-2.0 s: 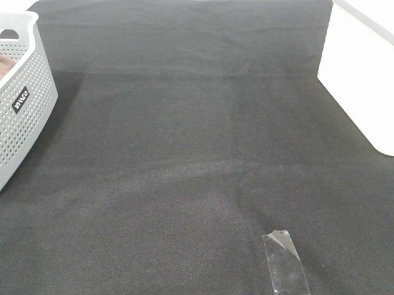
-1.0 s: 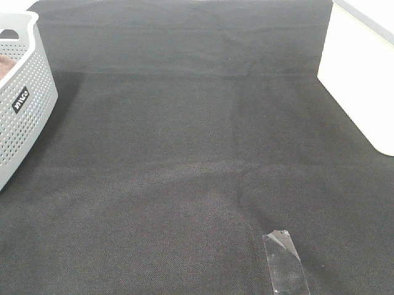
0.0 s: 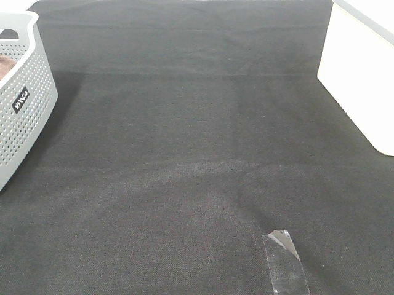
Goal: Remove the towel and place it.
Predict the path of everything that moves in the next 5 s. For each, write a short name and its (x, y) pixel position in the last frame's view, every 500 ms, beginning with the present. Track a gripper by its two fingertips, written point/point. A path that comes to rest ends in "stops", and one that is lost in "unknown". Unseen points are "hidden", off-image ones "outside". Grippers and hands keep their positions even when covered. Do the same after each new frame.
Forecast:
brown towel: (2, 68) (2, 68) (2, 68) (2, 68) (2, 68) (2, 68) (2, 68) (2, 68) (2, 68) (2, 64) (4, 54)

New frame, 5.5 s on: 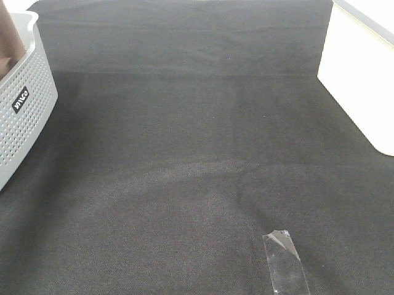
brown towel: (6, 43) (44, 51) (82, 58) (105, 57) (112, 56) (117, 59) (120, 64) (121, 61) (109, 53) (140, 53) (173, 55)
right gripper: outside outside (242, 81)/(255, 58) (199, 77)/(210, 52) (166, 92)/(181, 65) (164, 102)/(175, 88) (169, 101)/(172, 97) (182, 86)/(182, 82) outside outside outside

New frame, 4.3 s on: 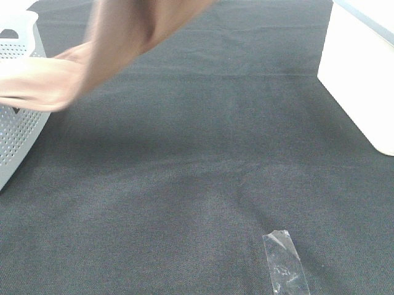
brown towel: (98, 49) (181, 56) (165, 54) (172, 51) (187, 47) (191, 46) (199, 45) (202, 44) (194, 51) (183, 69) (187, 112)

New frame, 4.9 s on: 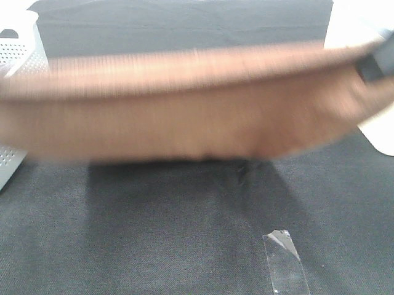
brown towel: (188, 103) (182, 165) (180, 179) (179, 190) (179, 197) stops
left gripper: outside outside outside outside outside outside outside (43, 270)/(110, 284) (54, 207)/(113, 216) (71, 124)/(118, 127) (80, 118)/(120, 117)
right gripper: (362, 76)/(358, 66) (368, 171)/(364, 162) outside outside outside outside outside (275, 203)/(329, 208) (277, 162)/(330, 170) (274, 106)/(322, 117) (255, 99)/(298, 106)

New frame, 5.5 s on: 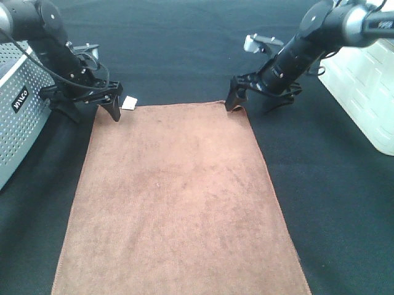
brown towel: (179, 197) (179, 197) (179, 196) (179, 196) (181, 191) (186, 179) (187, 178) (188, 179) stops
left gripper: (78, 122)/(117, 120) (83, 124)/(122, 121) (93, 121)/(122, 119) (106, 117)/(119, 115) (117, 105)/(120, 104) (120, 79)/(124, 78) (126, 76)/(130, 75) (129, 80)/(132, 79) (129, 87)/(133, 85) (130, 91)/(134, 90) (130, 90)/(134, 88)
right gripper: (229, 110)/(265, 111) (217, 109)/(253, 108) (216, 109)/(242, 108) (221, 110)/(233, 109) (230, 96)/(234, 95) (240, 70)/(244, 70) (243, 68)/(246, 67) (243, 74)/(246, 73) (242, 81)/(246, 80) stops

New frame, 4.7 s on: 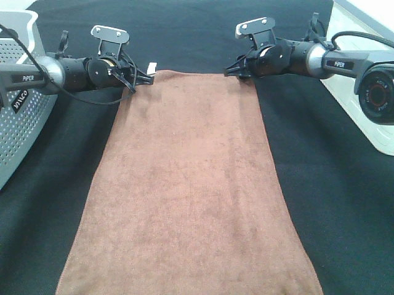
left gripper: (130, 90)/(134, 88) (130, 90)/(134, 88) (130, 90)/(134, 88) (130, 90)/(134, 88) (128, 91)/(136, 92) (103, 44)/(134, 45) outside outside outside outside outside
right gripper: (241, 79)/(244, 79) (242, 81)/(246, 80) (242, 86)/(246, 86) (244, 86)/(248, 86) (252, 63)/(258, 63) outside outside outside outside outside outside

